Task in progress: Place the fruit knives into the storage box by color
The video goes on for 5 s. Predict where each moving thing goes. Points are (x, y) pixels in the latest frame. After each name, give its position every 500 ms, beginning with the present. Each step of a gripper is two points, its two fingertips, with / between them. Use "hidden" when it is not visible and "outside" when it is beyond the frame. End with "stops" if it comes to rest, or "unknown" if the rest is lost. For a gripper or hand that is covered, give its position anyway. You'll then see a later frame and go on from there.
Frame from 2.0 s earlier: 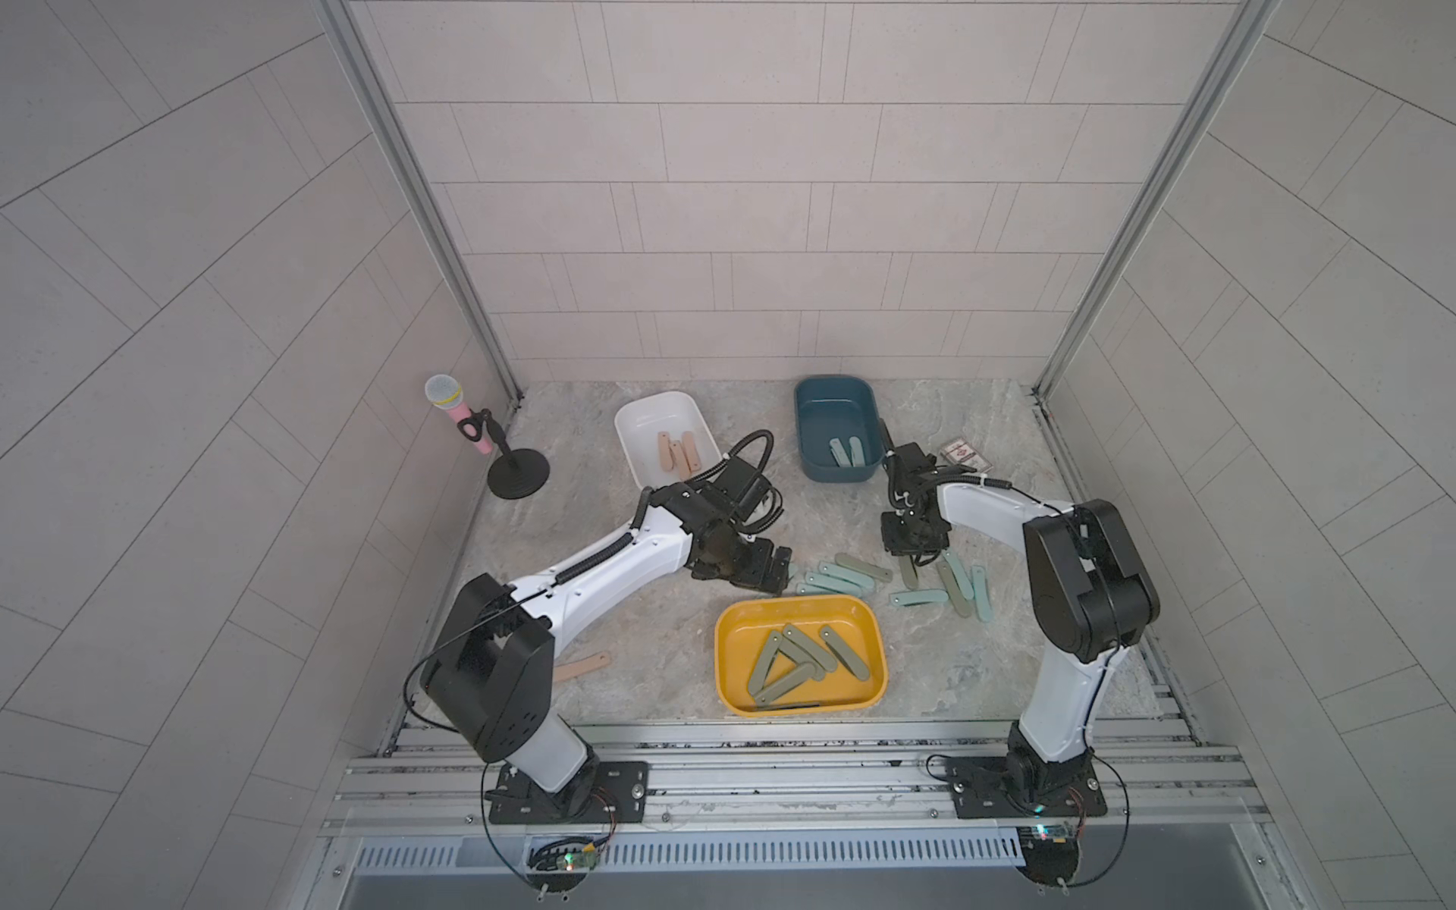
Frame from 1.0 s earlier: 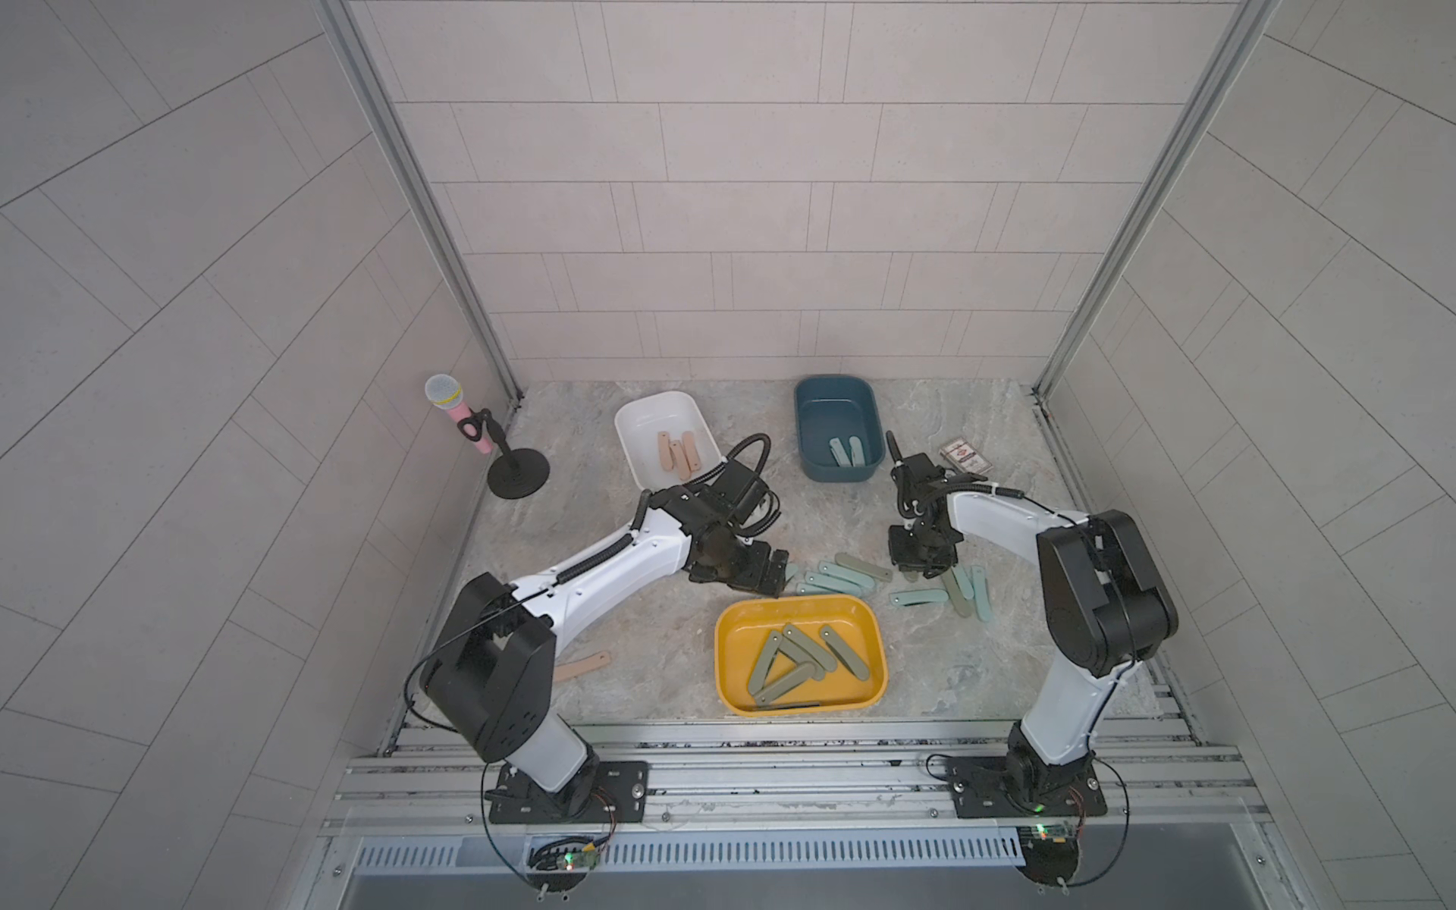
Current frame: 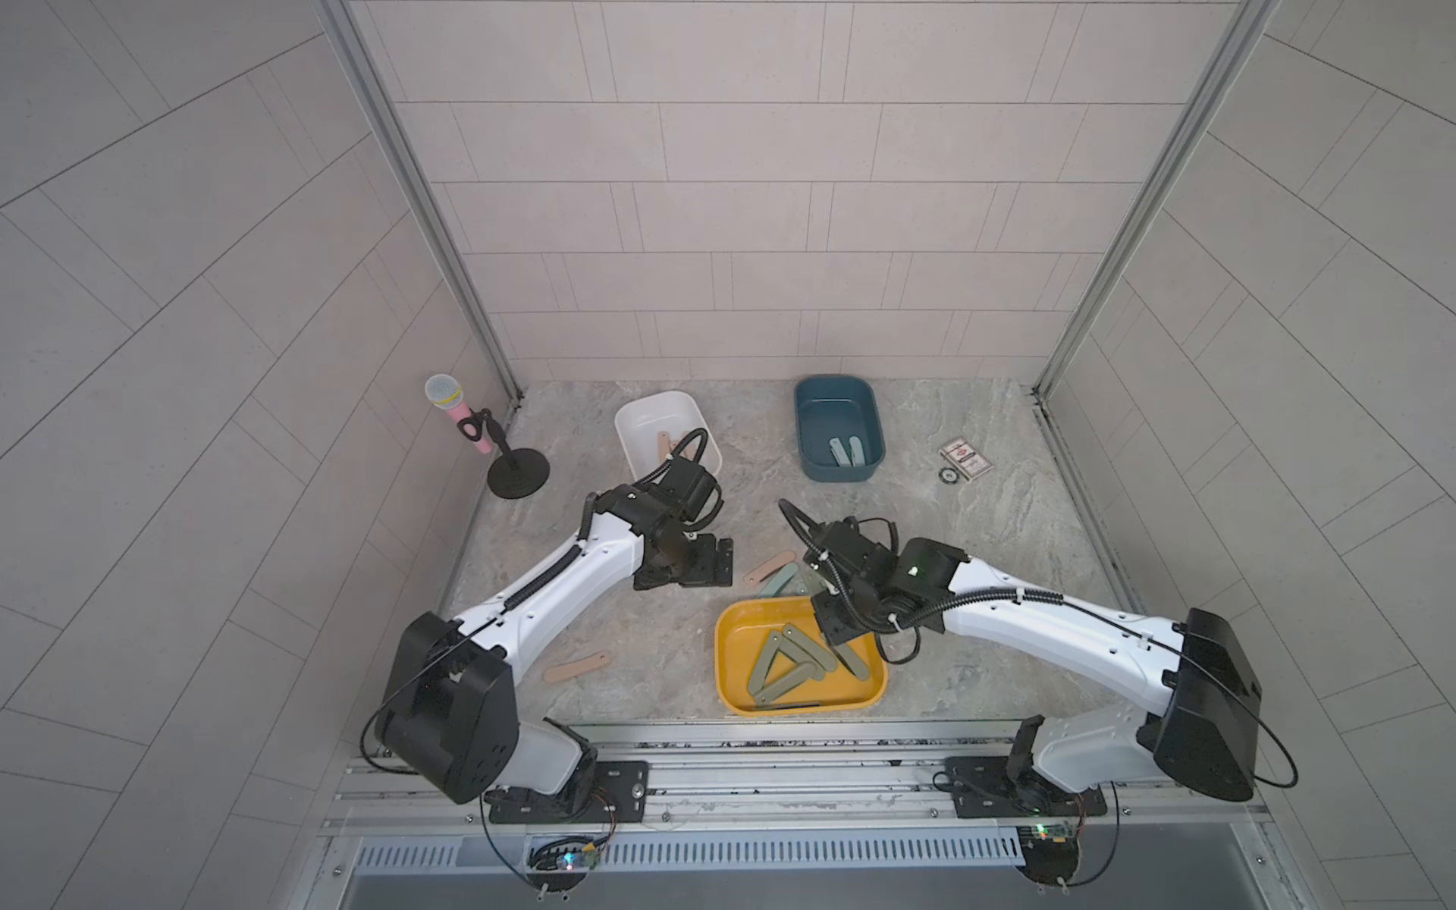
olive green fruit knife: (828, 612) (814, 628) (801, 644) stops
pink fruit knife: hidden hidden hidden hidden hidden (665, 514) (677, 523) (683, 535) (678, 541) stops
left gripper: (719, 582)/(728, 551) (682, 568)/(712, 544) (646, 553)/(696, 537) (635, 544)/(687, 528) (637, 528)/(689, 512) (638, 511)/(697, 491) (645, 513)/(700, 497) (653, 541)/(707, 528) (667, 548)/(689, 541) (667, 551)/(685, 546) (662, 555)/(680, 551)
right gripper: (826, 626)/(840, 639) (803, 630)/(819, 645) (780, 635)/(798, 651) (773, 598)/(796, 617) (771, 589)/(798, 607) (776, 589)/(804, 607) (776, 587)/(806, 605) (778, 587)/(808, 605) (785, 589)/(812, 610) (792, 585)/(819, 605) (792, 578)/(821, 598)

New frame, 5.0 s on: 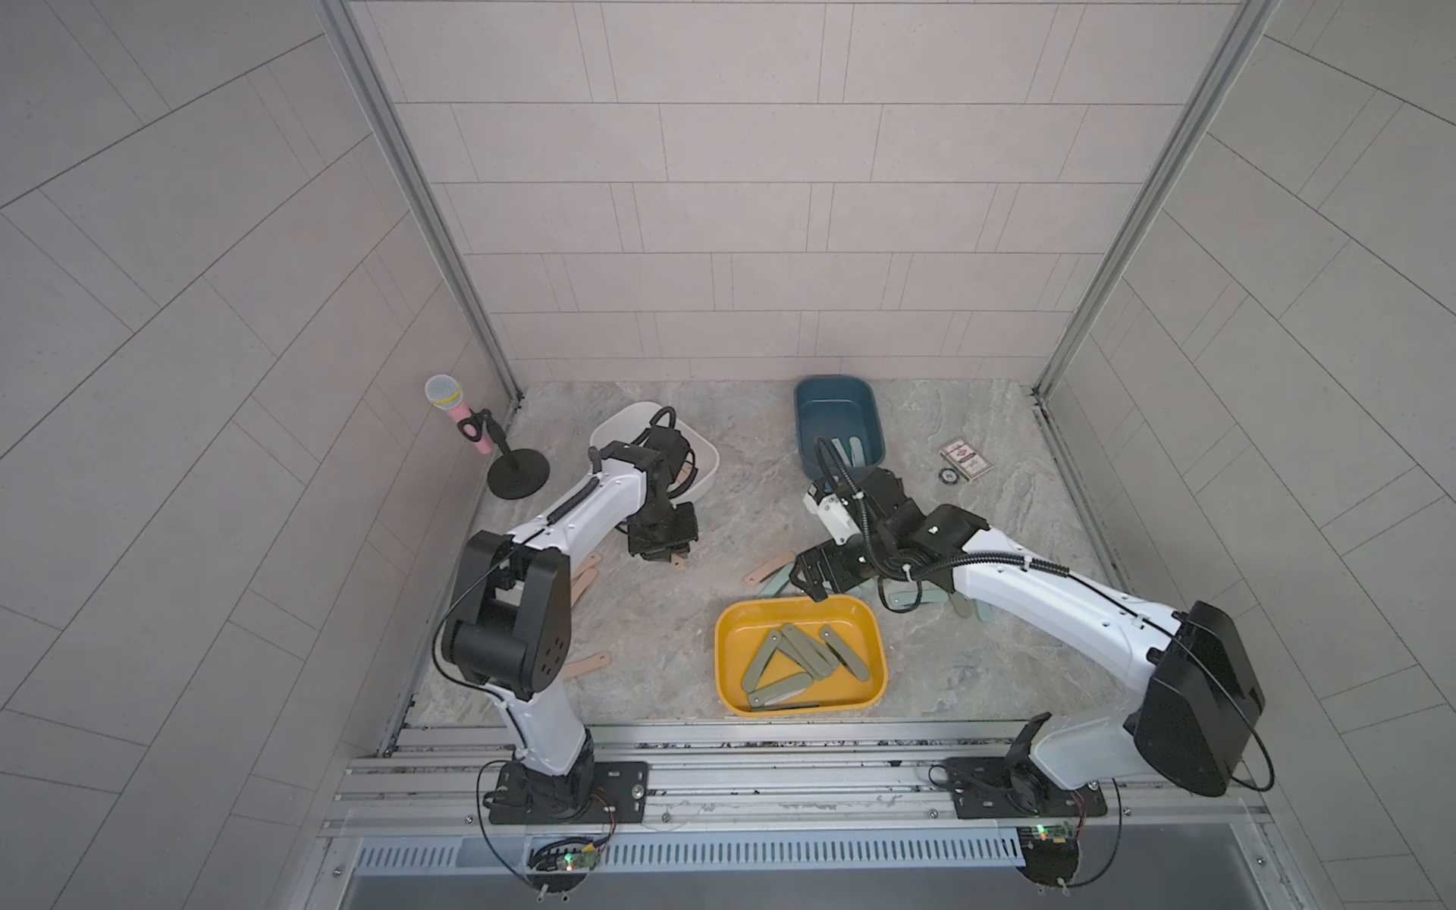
white storage box: (655, 450) (658, 456) (659, 459) (656, 458) (665, 453) (677, 450) (684, 457) stops
pink fruit knife: (671, 548) (672, 507) (672, 473) (664, 471) (666, 467) (677, 467) (686, 475) stops
left gripper: (662, 555)/(680, 551) (660, 511)/(680, 501) (646, 475)/(672, 456) (589, 472)/(633, 427) (606, 475)/(649, 428) (622, 468)/(664, 422) (632, 478)/(677, 438) (637, 496)/(687, 462) (642, 514)/(696, 487) (651, 553)/(710, 530) (658, 551)/(717, 528)
right gripper: (792, 578)/(821, 598) (760, 540)/(786, 558) (729, 502)/(751, 518) (700, 465)/(720, 481) (695, 463)/(713, 476) (700, 481)/(720, 494) (728, 502)/(748, 516) (801, 517)/(817, 538) (874, 532)/(885, 560) (917, 585)/(919, 614) (901, 580)/(899, 610)

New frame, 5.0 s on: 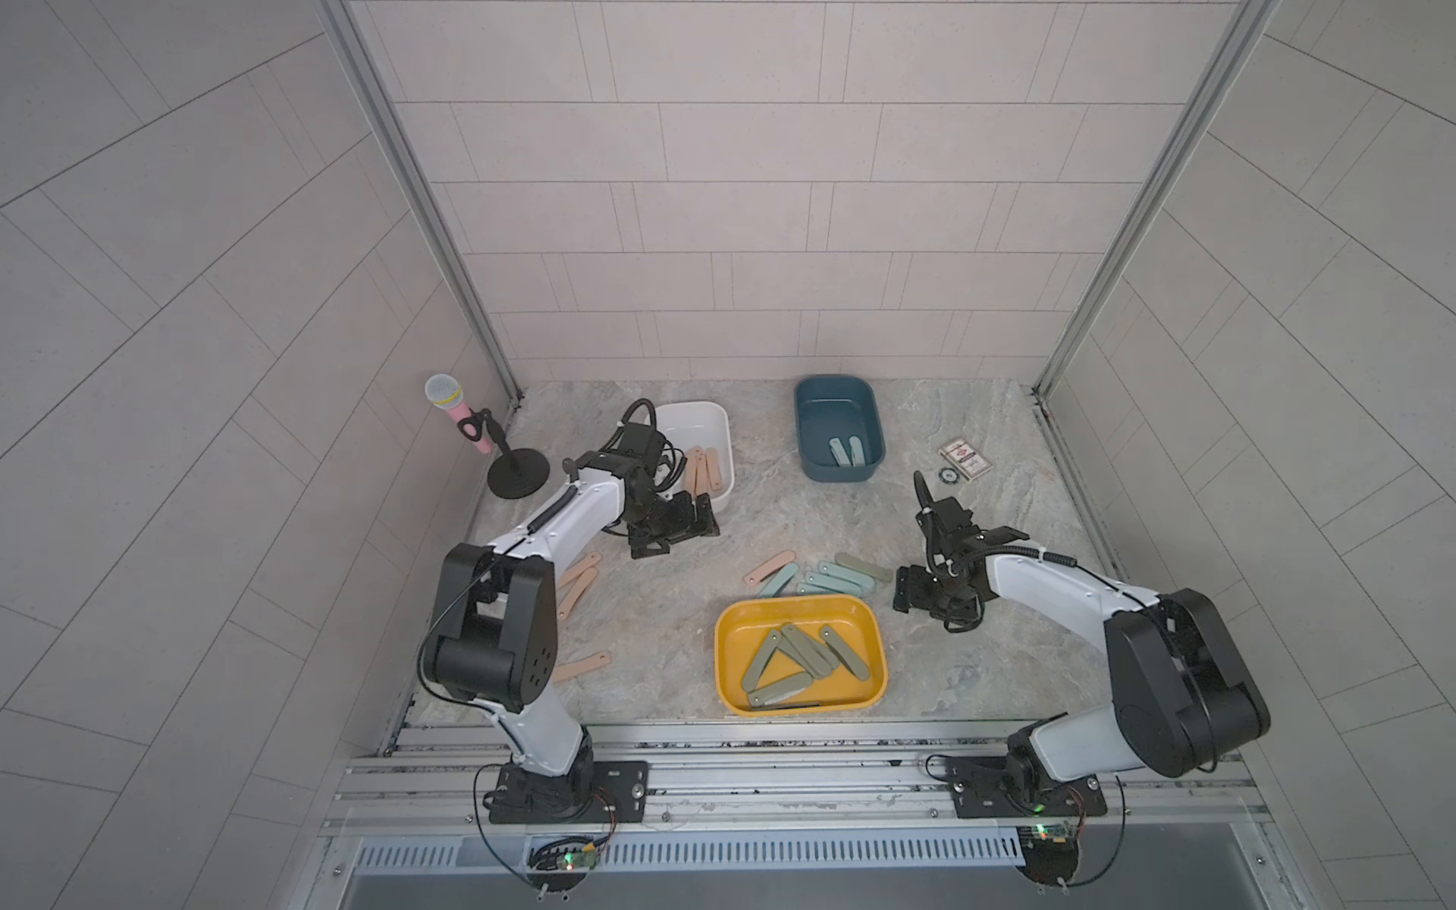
mint green fruit knife: hidden hidden hidden hidden (904, 545) (905, 546) hidden hidden hidden (885, 473) (857, 448)
left gripper: (658, 551)/(717, 528) (662, 553)/(721, 530) (665, 553)/(724, 527) (669, 552)/(728, 525) (670, 552)/(729, 526) (672, 556)/(730, 531) (673, 557)/(730, 532) (671, 560)/(728, 535) (667, 564)/(723, 539) (676, 537)/(733, 512) (679, 527)/(737, 504)
right gripper: (901, 580)/(899, 610) (889, 550)/(891, 577) (885, 530)/(887, 557) (885, 524)/(886, 551) (882, 507)/(884, 533) (879, 521)/(881, 545) (880, 548)/(887, 571) (880, 557)/(889, 578) (894, 560)/(901, 578) (876, 491)/(880, 507) (850, 459)/(859, 474)

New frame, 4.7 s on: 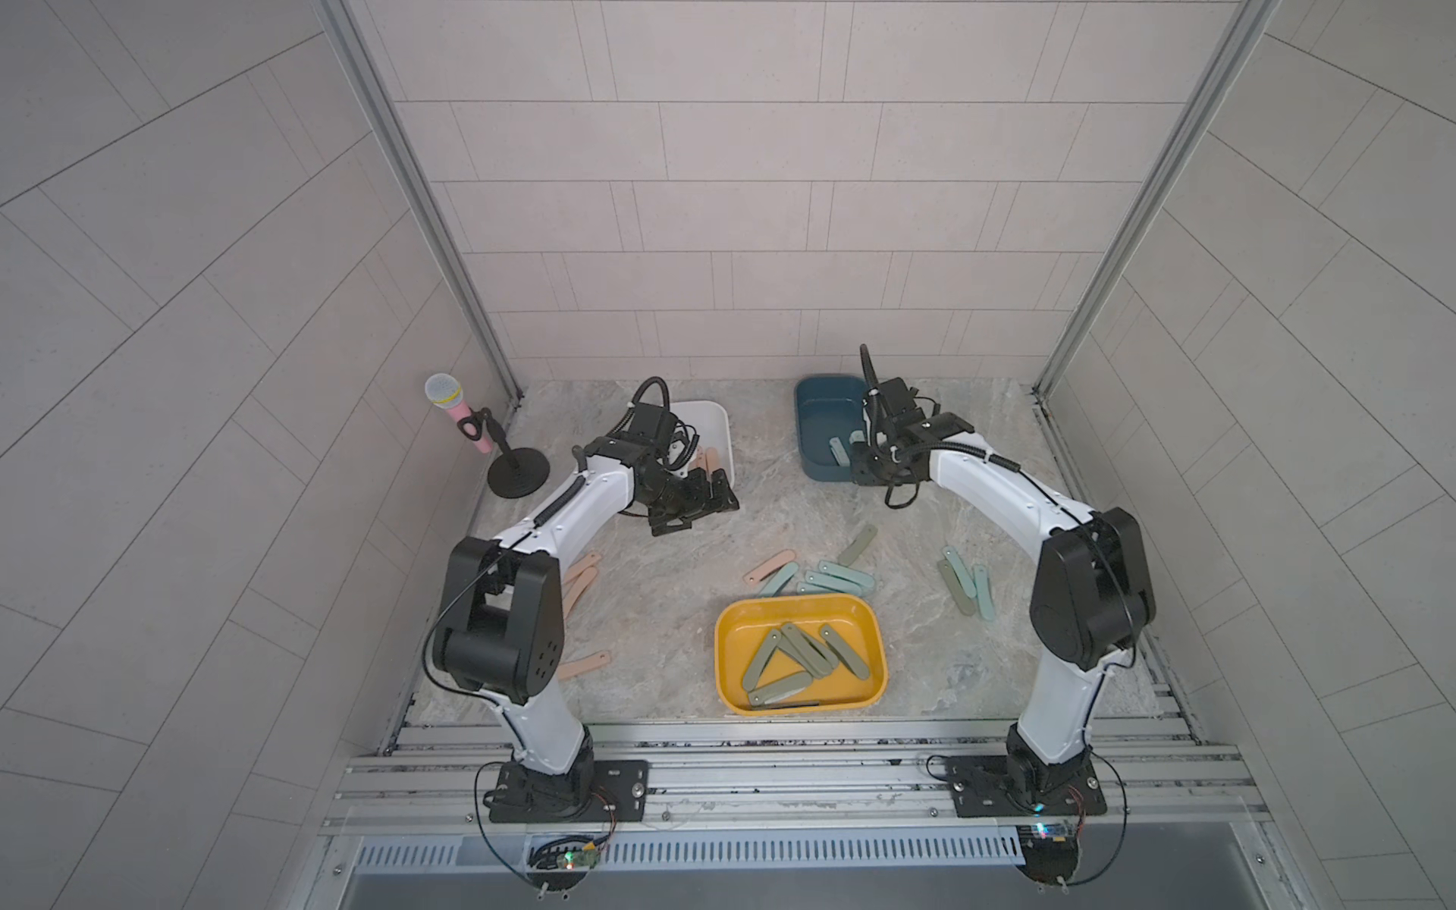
pink fruit knife: (771, 566) (771, 566) (771, 566) (771, 566) (771, 566) (769, 565) (764, 562) (757, 560) (750, 560) stops
left gripper: (678, 530)/(737, 505) (679, 525)/(737, 504) (680, 520)/(737, 503) (706, 528)/(757, 532) (732, 552)/(775, 565) (749, 560)/(779, 571) (755, 559)/(778, 567) (749, 555)/(771, 561) (739, 554)/(765, 560) stops

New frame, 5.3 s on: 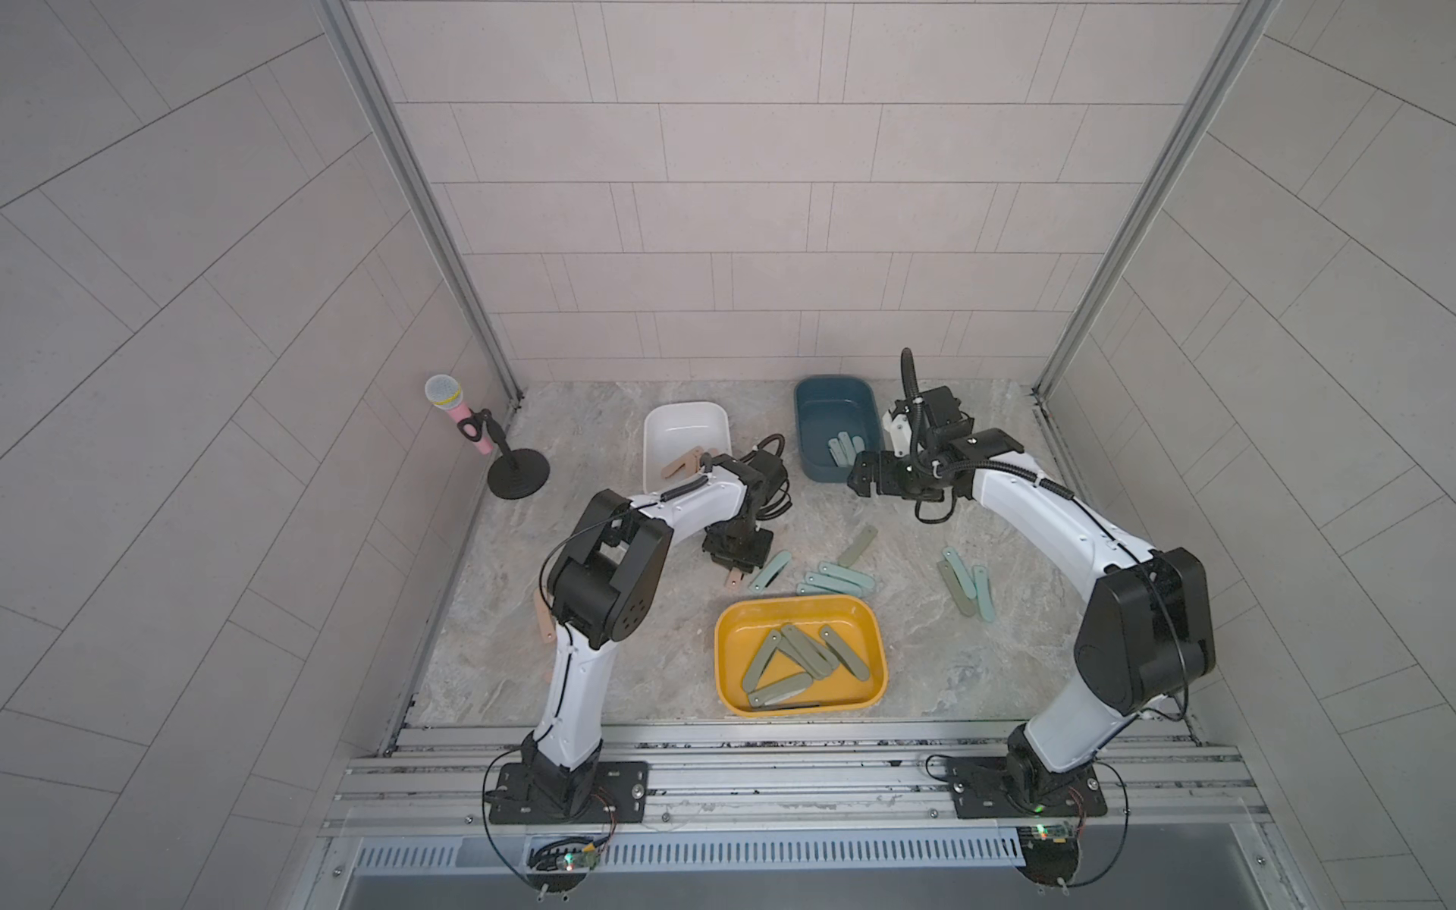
pink fruit knife: (742, 562) (736, 492) (680, 468) stops
left gripper: (733, 564)/(753, 569) (725, 497)/(743, 499) (671, 463)/(695, 463) (652, 482)/(698, 476) (603, 552)/(662, 533) (563, 602)/(627, 568) (559, 599)/(623, 564) (564, 601)/(626, 565) (582, 603)/(633, 573) (592, 603)/(616, 590) (595, 603)/(616, 593)
right gripper: (853, 466)/(858, 494) (840, 480)/(847, 507) (811, 490)/(818, 516) (797, 500)/(808, 525) (780, 524)/(794, 549) (765, 541)/(781, 566) (756, 541)/(774, 566) (750, 544)/(768, 570) (755, 546)/(773, 573) (757, 546)/(775, 571) (763, 537)/(781, 562)

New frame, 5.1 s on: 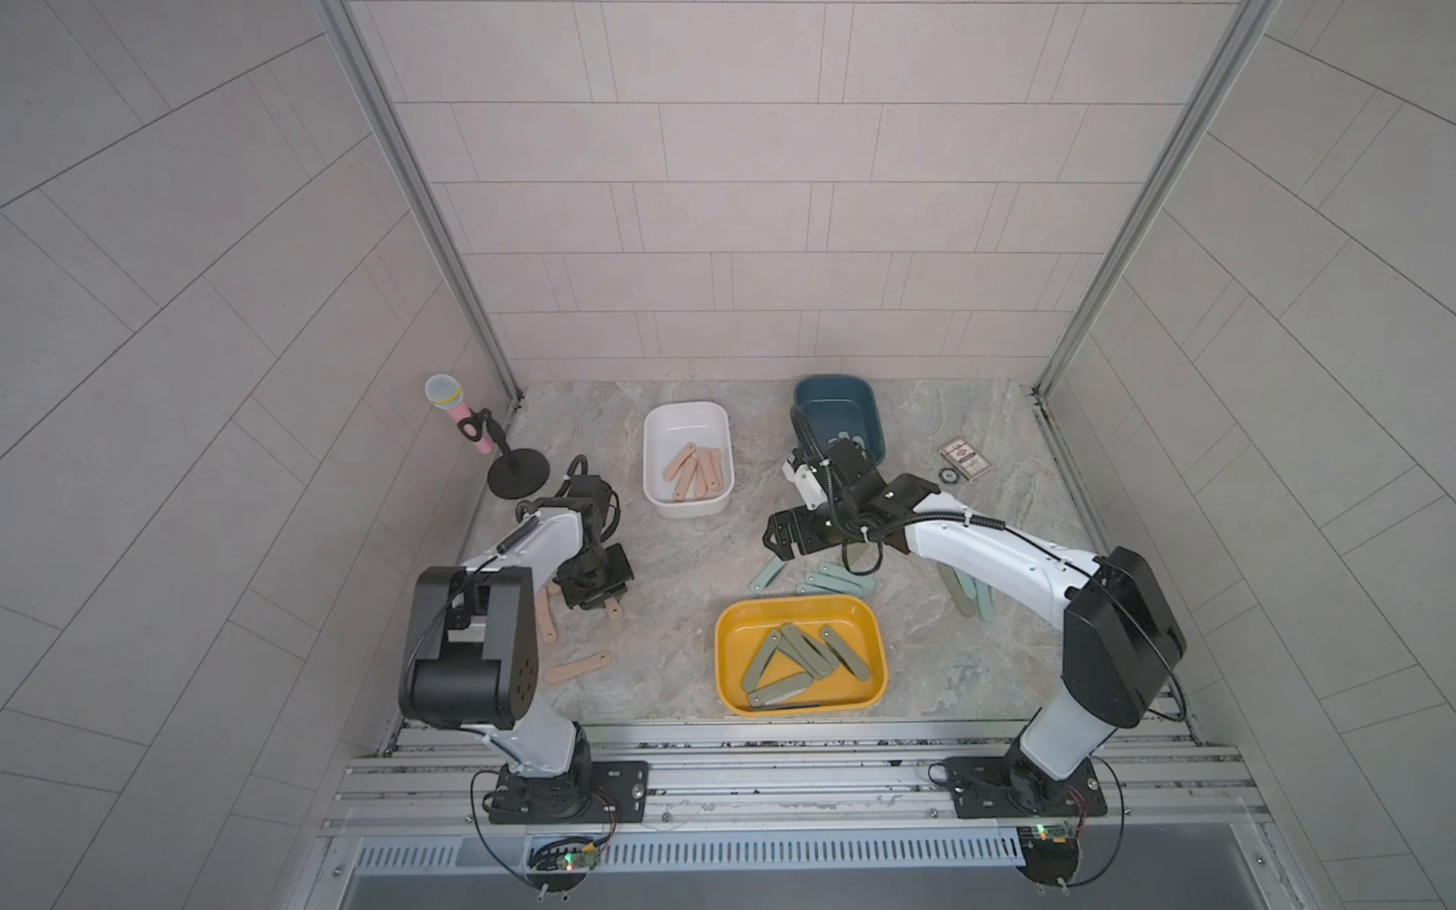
pink fruit knife: (607, 596) (626, 528) (653, 493) (679, 478) (689, 471) stops
pink fruit knife: hidden (573, 571) hidden hidden (573, 571) (575, 572) (583, 577) (591, 580) (615, 552) (669, 474) (676, 475)
left gripper: (596, 603)/(616, 594) (615, 531)/(635, 524) (636, 494)/(666, 486) (630, 495)/(676, 484) (566, 544)/(624, 525) (562, 564)/(612, 547) (571, 572)/(606, 560) (580, 577)/(602, 569) (603, 547)/(623, 541) (657, 468)/(678, 464) (662, 464)/(696, 462)

